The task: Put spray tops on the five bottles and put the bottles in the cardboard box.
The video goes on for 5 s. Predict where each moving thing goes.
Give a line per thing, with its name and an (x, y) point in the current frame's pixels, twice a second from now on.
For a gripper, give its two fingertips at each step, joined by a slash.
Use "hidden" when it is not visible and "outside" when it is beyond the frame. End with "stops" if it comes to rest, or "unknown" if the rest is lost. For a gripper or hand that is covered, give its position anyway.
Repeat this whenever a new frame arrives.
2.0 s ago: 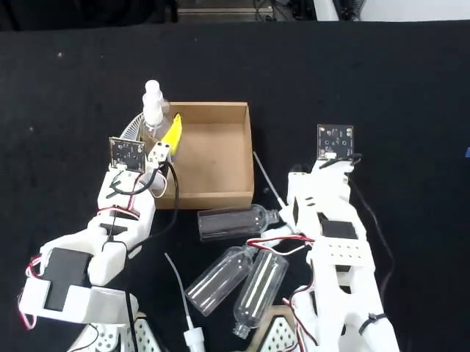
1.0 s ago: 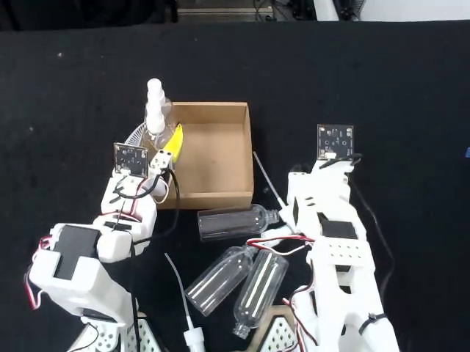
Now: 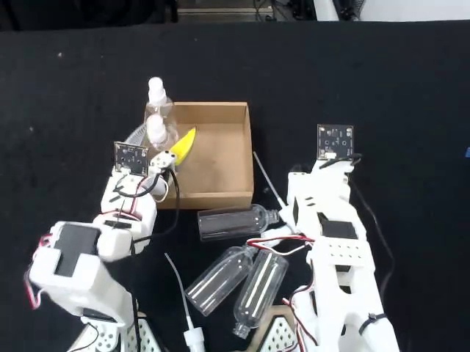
left gripper: (148, 122)/(195, 128) (140, 123)/(182, 122) (138, 149)/(181, 156) (135, 154)/(164, 159) (135, 158)/(151, 161) (145, 157)/(157, 159) (152, 155)/(162, 157) (153, 150)/(163, 152) (114, 153)/(125, 154) (73, 159)/(86, 158) (67, 171)/(84, 167)
right gripper: (297, 166)/(307, 165) (297, 166)/(307, 165) (297, 166)/(307, 165) (297, 166)/(307, 165) (297, 166)/(307, 165) (297, 166)/(307, 165) (297, 166)/(307, 165) (297, 166)/(307, 165) (297, 167)/(307, 166) (279, 167)/(289, 165) (204, 163)/(212, 158)

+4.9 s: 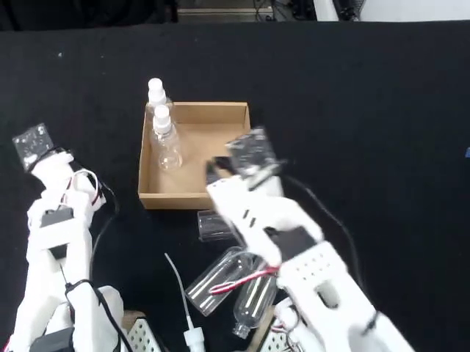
left gripper: (67, 171)/(83, 167) (68, 173)/(87, 168) (70, 173)/(89, 168) (73, 172)/(93, 167) (73, 172)/(93, 167) (74, 172)/(93, 167) (73, 173)/(92, 168) (65, 175)/(85, 169) stops
right gripper: (209, 162)/(217, 158) (184, 165)/(191, 161) (178, 158)/(185, 154) (173, 150)/(181, 146) (192, 156)/(199, 151) (265, 203)/(271, 194) (279, 251)/(275, 234) (275, 280)/(256, 260) (274, 292)/(249, 270) (271, 292)/(248, 271) (266, 292)/(248, 271)

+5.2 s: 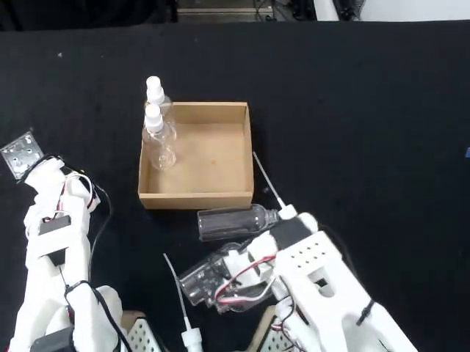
clear plastic bottle: (251, 286) (260, 228) (277, 194) (259, 175) (150, 202) (88, 220) (88, 222) (88, 223) (88, 224) hidden hidden
left gripper: (62, 175)/(81, 170) (62, 175)/(81, 170) (51, 178)/(72, 171) (28, 190)/(47, 177) outside outside outside outside (34, 221)/(53, 200) (21, 228)/(37, 212) (8, 236)/(22, 223)
right gripper: (264, 292)/(248, 271) (279, 246)/(277, 221) (279, 210)/(293, 196) (251, 190)/(276, 180) (149, 220)/(168, 200) (96, 236)/(112, 213) (134, 235)/(153, 210) (172, 234)/(194, 207) (200, 235)/(222, 209) (212, 239)/(231, 217) (225, 243)/(240, 226)

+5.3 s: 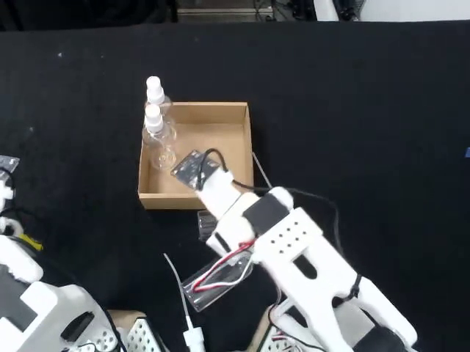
clear plastic bottle: hidden hidden hidden (18, 224) (9, 231) hidden hidden hidden hidden hidden hidden
left gripper: (0, 240)/(13, 230) (0, 238)/(13, 226) (0, 238)/(16, 227) (4, 232)/(27, 221) (3, 235)/(13, 219) outside outside outside outside outside outside
right gripper: (232, 245)/(245, 231) (230, 247)/(243, 233) (229, 248)/(242, 234) (229, 254)/(241, 240) (198, 270)/(208, 255) (162, 279)/(170, 261) (163, 278)/(172, 261) (157, 274)/(164, 260) (155, 270)/(163, 255) (153, 284)/(161, 267) (153, 287)/(160, 271)

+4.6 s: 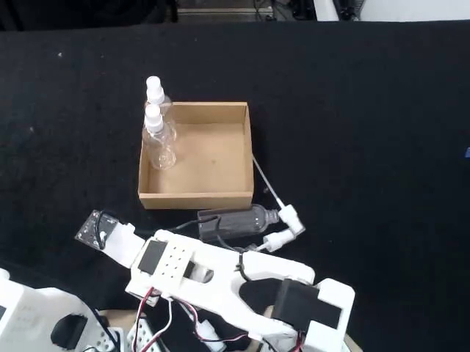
clear plastic bottle: (220, 278) (220, 278) (220, 278) (220, 278) (220, 278) (219, 276) (219, 276) (221, 276) (229, 270) (233, 254) (233, 254)
white spray top with tube: (193, 318) (193, 318) (192, 319) (192, 319) (192, 319) (192, 319) (192, 319) (193, 320) (197, 325) (197, 328) (196, 330)
white spray top with tube: (281, 202) (281, 202) (281, 202) (281, 202) (281, 202) (281, 202) (281, 202) (282, 202) (289, 198) (313, 183) (313, 183)
white spray top with tube: (264, 246) (264, 246) (264, 246) (264, 246) (264, 246) (264, 246) (264, 246) (264, 247) (271, 249) (287, 256) (287, 256)
right gripper: (153, 287)/(161, 269) (152, 287)/(159, 270) (145, 284)/(154, 266) (149, 287)/(157, 269) (145, 284)/(153, 268) (143, 287)/(151, 271) (158, 299)/(163, 282) (174, 312)/(177, 293) (191, 324)/(194, 302) (191, 327)/(195, 305) (184, 333)/(188, 314)

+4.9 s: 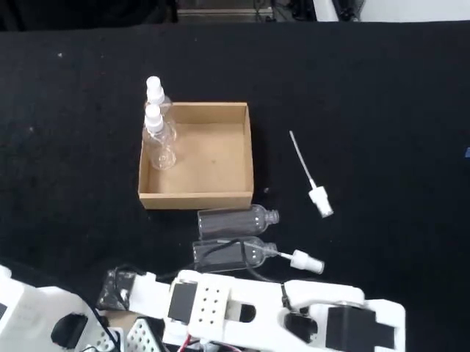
clear plastic bottle: hidden hidden hidden hidden hidden hidden hidden hidden hidden (14, 221) (42, 189)
white spray top with tube: (196, 330) (196, 330) (194, 331) (193, 331) hidden hidden hidden hidden hidden hidden (397, 175)
left gripper: outside outside outside outside outside outside outside outside outside (6, 212)/(12, 194) (19, 169)/(41, 153)
right gripper: (185, 334)/(189, 314) (181, 332)/(186, 314) (178, 331)/(183, 315) (175, 333)/(180, 318) (176, 342)/(181, 330) (178, 347)/(182, 337) (181, 344)/(185, 336) (198, 315)/(203, 308) (225, 269)/(231, 262) (272, 229)/(280, 225) (351, 202)/(360, 203)

